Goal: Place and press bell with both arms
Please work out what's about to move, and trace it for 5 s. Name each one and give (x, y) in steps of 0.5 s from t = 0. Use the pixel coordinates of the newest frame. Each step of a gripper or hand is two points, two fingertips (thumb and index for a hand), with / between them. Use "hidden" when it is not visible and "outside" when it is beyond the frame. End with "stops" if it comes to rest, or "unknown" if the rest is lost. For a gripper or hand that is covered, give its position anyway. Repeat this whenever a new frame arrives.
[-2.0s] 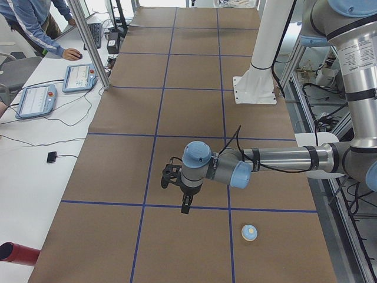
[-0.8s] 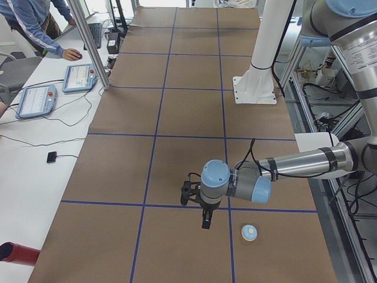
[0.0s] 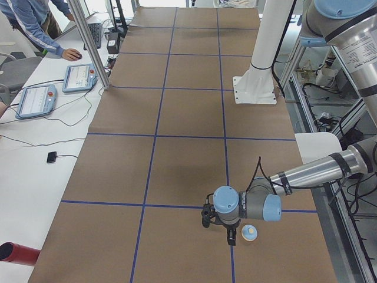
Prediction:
blue and white bell: (249, 232) (249, 232) (249, 232) (249, 232) (249, 232) (249, 232) (249, 232) (249, 232) (245, 224) (235, 207) (226, 189)
left gripper: (232, 245)/(232, 243) (242, 245)/(242, 233) (245, 246)/(244, 230) (246, 247)/(245, 229) (245, 247)/(244, 229) (245, 247)/(243, 228) (246, 246)/(245, 228) (247, 244)/(246, 229) (243, 235)/(242, 221) (233, 216)/(233, 204) (222, 198)/(223, 186)
hand on the right: (71, 19)/(76, 21) (92, 25)/(97, 23) (93, 26)/(99, 24) (94, 26)/(100, 25) (88, 27)/(94, 26) (82, 28)/(86, 28) (81, 28)/(85, 28) (81, 28)/(85, 28) (81, 27)/(86, 26) (82, 24)/(87, 24) (83, 21)/(89, 21)

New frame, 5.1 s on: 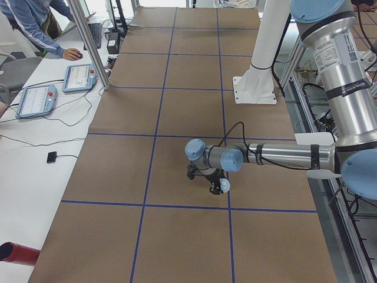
blue and white bell: (223, 185) (208, 148) (192, 112) (184, 90) (183, 87) (183, 87) (182, 87) (181, 86) (180, 87) (180, 88) hidden
left gripper: (220, 193)/(220, 182) (204, 155)/(205, 146) (189, 117)/(190, 110) (181, 94)/(182, 88) (181, 91)/(182, 85) (180, 91)/(181, 85) (179, 91)/(181, 85) (179, 90)/(180, 84) (178, 90)/(179, 84) (178, 91)/(179, 83) (177, 98)/(178, 92)
right gripper: (194, 8)/(194, 8) (194, 9)/(194, 8) (193, 9)/(193, 8) (193, 10)/(193, 9) (192, 10)/(192, 9) (192, 10)/(192, 9) (192, 10)/(192, 9) (192, 10)/(192, 9) (192, 10)/(192, 9) (192, 10)/(192, 9) (187, 17)/(187, 16)
hand on the right: (83, 21)/(89, 20) (79, 22)/(83, 22) (74, 23)/(78, 24) stops

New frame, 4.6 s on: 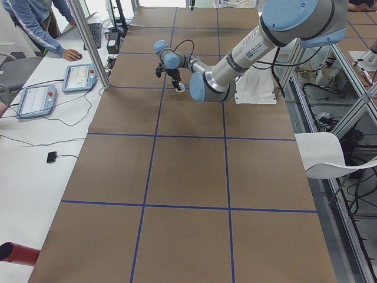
left gripper: (178, 91)/(179, 83) (177, 99)/(177, 94) (175, 108)/(175, 104) (173, 117)/(174, 115) (174, 140)/(175, 139) (176, 161)/(176, 159) (177, 163)/(177, 161) (177, 165)/(177, 163) stops
right gripper: (192, 10)/(192, 9) (186, 18)/(186, 17) (181, 26)/(181, 25) (175, 34)/(175, 33) (181, 53)/(181, 52) (186, 69)/(186, 68) (184, 75)/(184, 74) (181, 81)/(181, 79) stops
hand on the left: (77, 52)/(82, 55) (77, 52)/(82, 55) (77, 52)/(82, 55) (77, 52)/(82, 55) (77, 52)/(82, 55) (77, 51)/(82, 55) (77, 52)/(82, 55) (77, 52)/(82, 55) (77, 52)/(82, 55) (72, 46)/(76, 50) (60, 31)/(62, 36)

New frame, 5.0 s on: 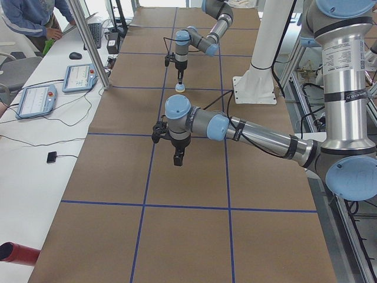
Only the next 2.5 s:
left gripper: (178, 166)/(178, 164) (177, 165)/(177, 163) (177, 168)/(177, 166) (177, 172)/(177, 170) (177, 176)/(177, 174) (178, 189)/(178, 188)
right gripper: (180, 84)/(180, 83) (181, 62)/(181, 61) (182, 42)/(182, 41) (183, 24)/(183, 23) (184, 5)/(184, 4) (188, 2)/(188, 1)
hand on the left: (59, 32)/(62, 36) (61, 15)/(63, 19) outside outside outside outside
hand on the right: (73, 24)/(77, 25) (81, 15)/(86, 17) outside outside outside outside

